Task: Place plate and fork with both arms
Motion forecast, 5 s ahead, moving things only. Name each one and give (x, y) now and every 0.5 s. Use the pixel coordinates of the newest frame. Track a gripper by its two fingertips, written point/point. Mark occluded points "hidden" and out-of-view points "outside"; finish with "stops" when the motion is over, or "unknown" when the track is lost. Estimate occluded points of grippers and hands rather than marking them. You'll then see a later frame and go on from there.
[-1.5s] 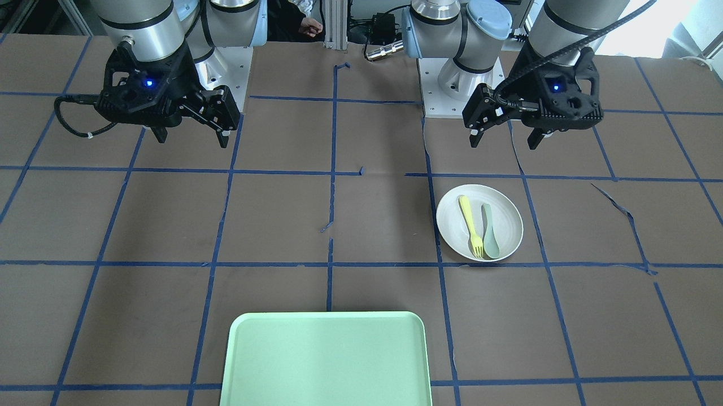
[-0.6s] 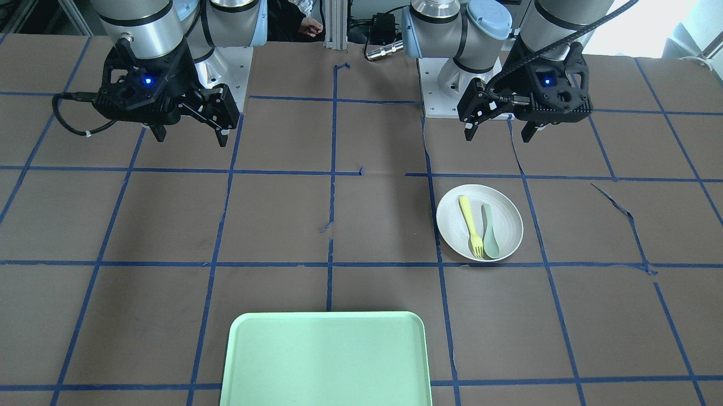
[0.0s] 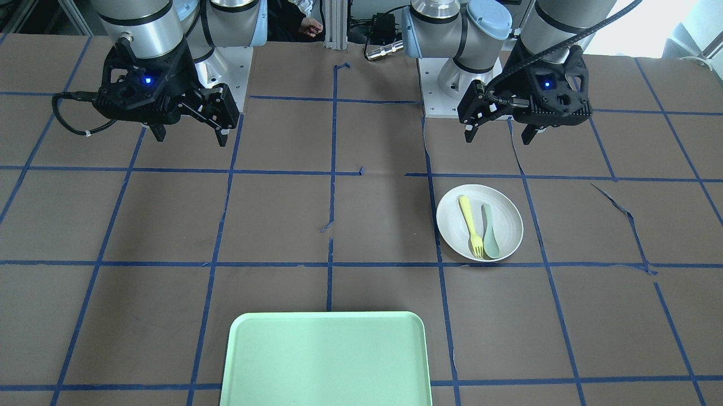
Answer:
white round plate: (480, 222) (480, 222) (480, 222) (480, 222) (480, 222) (480, 222) (480, 222) (480, 222) (470, 235) (452, 259) (433, 283)
yellow plastic fork: (471, 227) (471, 227) (471, 227) (471, 227) (471, 227) (471, 227) (471, 227) (471, 227) (461, 240) (442, 263) (423, 287)
pale green spoon: (489, 231) (489, 231) (489, 231) (489, 231) (489, 231) (489, 231) (489, 231) (489, 231) (479, 244) (461, 269) (443, 293)
robot's left gripper: (521, 142)/(469, 140) (520, 144)/(469, 142) (520, 145)/(469, 143) (518, 144)/(467, 142) (518, 166)/(471, 167) (538, 211)/(498, 211) (534, 219)/(501, 217) (525, 222)/(508, 221) (515, 225)/(512, 225) (513, 242)/(511, 242) (484, 273)/(482, 273)

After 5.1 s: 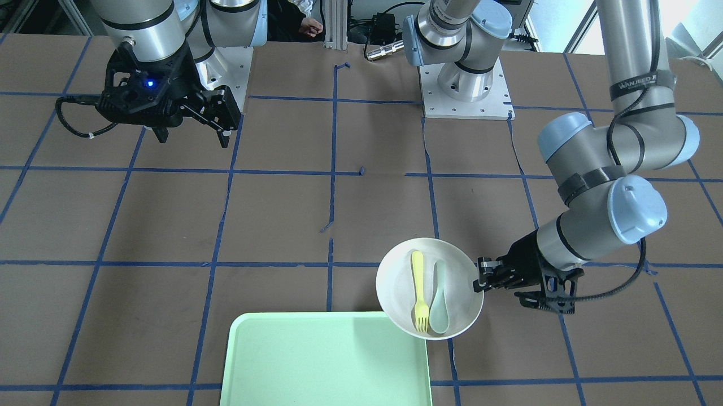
white round plate: (429, 288) (389, 324) (349, 361) (324, 383) stops
yellow plastic fork: (419, 292) (380, 329) (341, 366) (316, 387) stops
pale green spoon: (439, 298) (400, 334) (361, 370) (336, 391) stops
robot's left gripper: (477, 286)/(475, 285) (428, 345)/(426, 345) (387, 375)/(385, 374) (374, 384)/(372, 384) (381, 389)/(364, 389) (457, 352)/(416, 352) (511, 254)/(465, 257) (517, 164)/(464, 165) (522, 135)/(467, 135) (513, 138)/(459, 136) (513, 140)/(459, 138)
robot's right gripper: (224, 143)/(167, 138) (224, 143)/(167, 138) (224, 143)/(168, 138) (225, 143)/(168, 138) (225, 143)/(168, 138) (225, 143)/(168, 138) (225, 143)/(169, 138) (225, 143)/(169, 138) (225, 148)/(169, 143) (234, 188)/(176, 189) (279, 278)/(219, 284)

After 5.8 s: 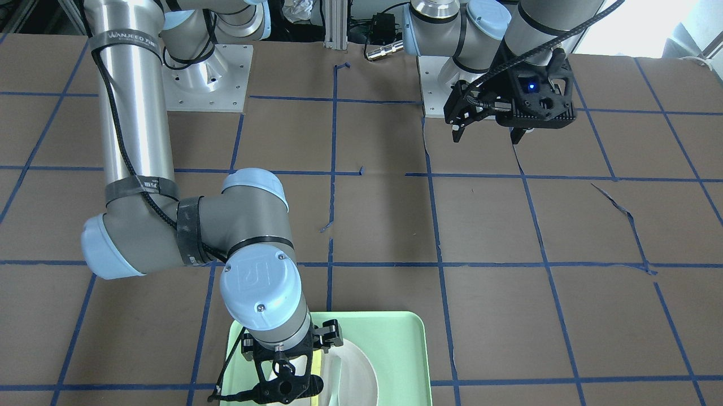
yellow plastic fork: (315, 390) (315, 390) (315, 390) (315, 390) (314, 390) (313, 390) (299, 391) (269, 392) (247, 392) (245, 390) (249, 387)
robot's right gripper: (322, 346)/(272, 354) (326, 374)/(294, 378) (326, 379)/(297, 383) (324, 379)/(297, 383) (322, 378)/(300, 381) (318, 378)/(303, 380) (316, 378)/(304, 380) (286, 384)/(274, 385) (244, 385)/(232, 385) (248, 379)/(237, 379) (257, 369)/(238, 369)

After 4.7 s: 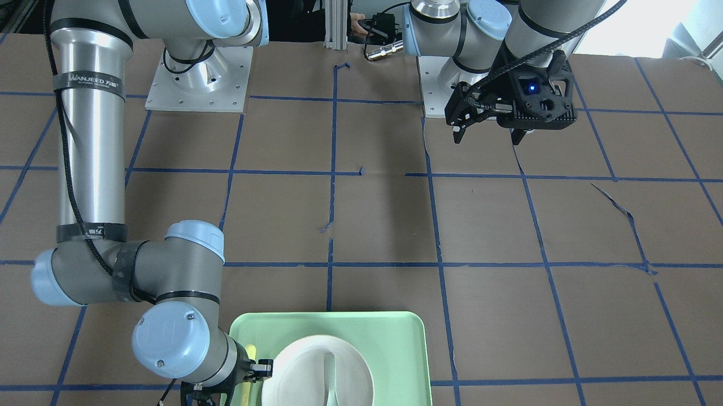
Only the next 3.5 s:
robot's right gripper: (250, 377)/(239, 377) (265, 365)/(230, 366) (254, 339)/(203, 342) (224, 232)/(166, 233) (220, 147)/(164, 146) (215, 127)/(156, 126) (209, 130)/(148, 129) (209, 132)/(148, 130)

